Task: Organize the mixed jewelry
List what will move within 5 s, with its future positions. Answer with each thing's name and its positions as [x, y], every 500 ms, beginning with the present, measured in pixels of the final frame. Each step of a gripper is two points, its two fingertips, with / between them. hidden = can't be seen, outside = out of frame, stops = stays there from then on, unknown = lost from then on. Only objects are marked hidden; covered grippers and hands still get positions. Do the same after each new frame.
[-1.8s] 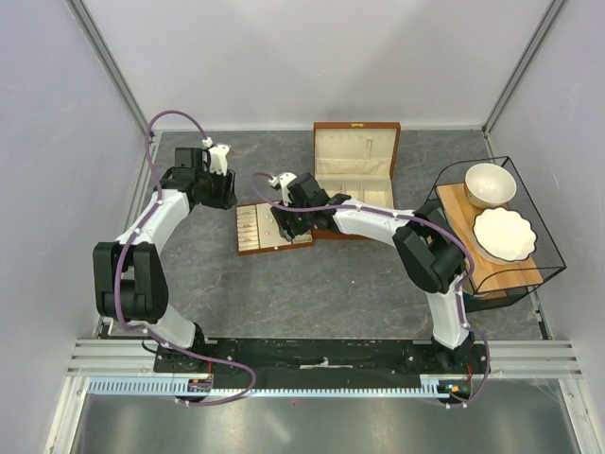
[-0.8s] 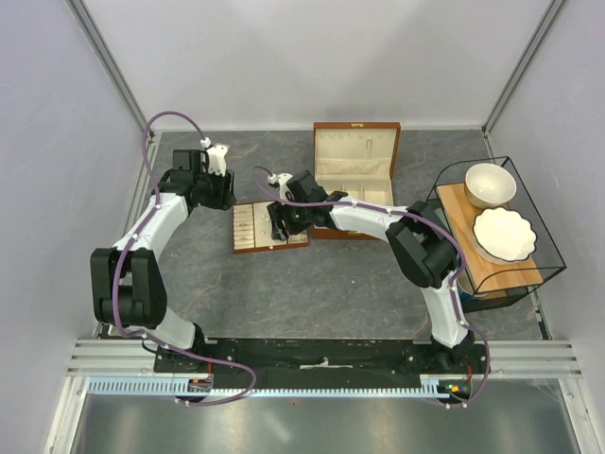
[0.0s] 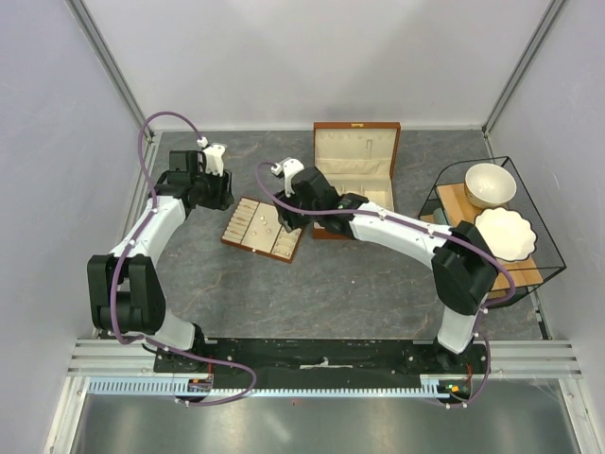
cream-lined jewelry tray: [263, 229] [263, 229] [263, 229] [263, 229] [263, 229] [261, 236] [259, 242] [259, 239] [267, 214] [292, 193] [347, 186]
robot's left gripper: [220, 197]/[233, 200] [220, 197]/[232, 200] [220, 199]/[233, 203] [221, 200]/[233, 203] [221, 200]/[233, 203] [221, 200]/[233, 203] [219, 199]/[231, 202] [218, 199]/[231, 202] [214, 198]/[227, 201] [213, 195]/[226, 198] [218, 184]/[230, 187]
robot's right gripper: [281, 221]/[295, 211] [297, 239]/[310, 232] [296, 245]/[308, 240] [292, 242]/[305, 237] [290, 241]/[302, 238] [291, 245]/[300, 242] [296, 237]/[298, 236] [296, 236]/[298, 235] [290, 216]/[290, 216] [339, 178]/[340, 178] [386, 197]/[386, 197]

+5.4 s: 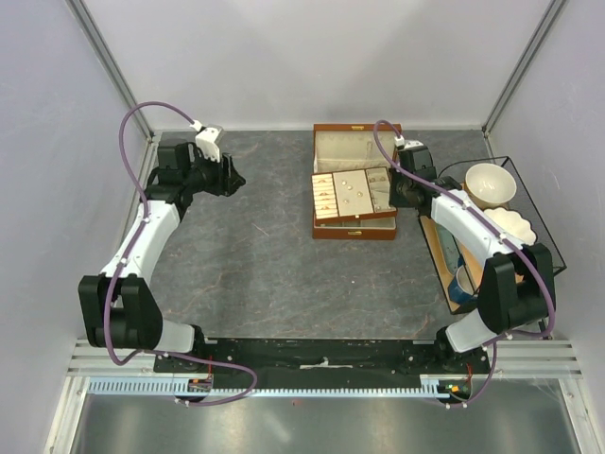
robot's left gripper: [232, 176]/[244, 180] [238, 178]/[250, 182] [240, 178]/[251, 182] [240, 178]/[252, 182] [241, 178]/[252, 182] [243, 180]/[255, 184] [244, 181]/[255, 185] [244, 182]/[255, 186] [244, 182]/[256, 187] [245, 183]/[256, 187] [276, 134]/[296, 149]
robot's right gripper: [394, 199]/[395, 199] [395, 203]/[395, 203] [398, 199]/[398, 199] [402, 201]/[403, 201] [399, 204]/[399, 204] [396, 203]/[396, 203] [391, 202]/[391, 202] [391, 210]/[391, 210] [390, 211]/[391, 211] [382, 206]/[395, 206] [375, 182]/[407, 181]

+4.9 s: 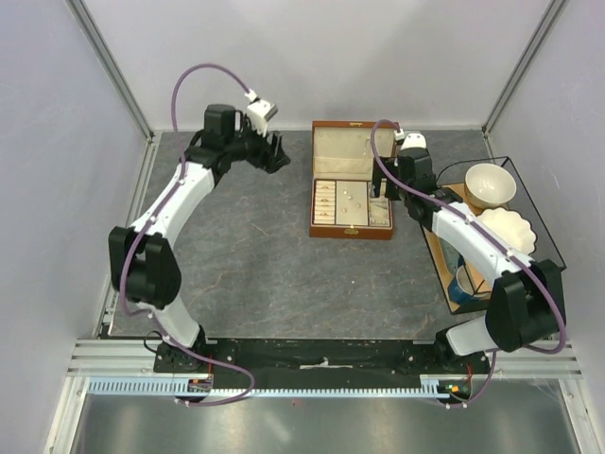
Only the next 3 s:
brown jewelry box: [353, 181] [353, 181] [353, 191] [353, 201] [353, 205] [356, 202] [357, 201]
robot's left gripper: [272, 148]/[289, 159] [303, 128]/[317, 145] [323, 141]/[329, 159] [316, 191]/[320, 210] [340, 198]/[350, 219] [355, 190]/[368, 211] [309, 193]/[328, 214]
robot's right gripper: [375, 184]/[406, 183] [371, 189]/[402, 185] [381, 190]/[412, 187] [387, 180]/[419, 177] [385, 184]/[416, 181] [385, 188]/[415, 184] [401, 148]/[437, 145]

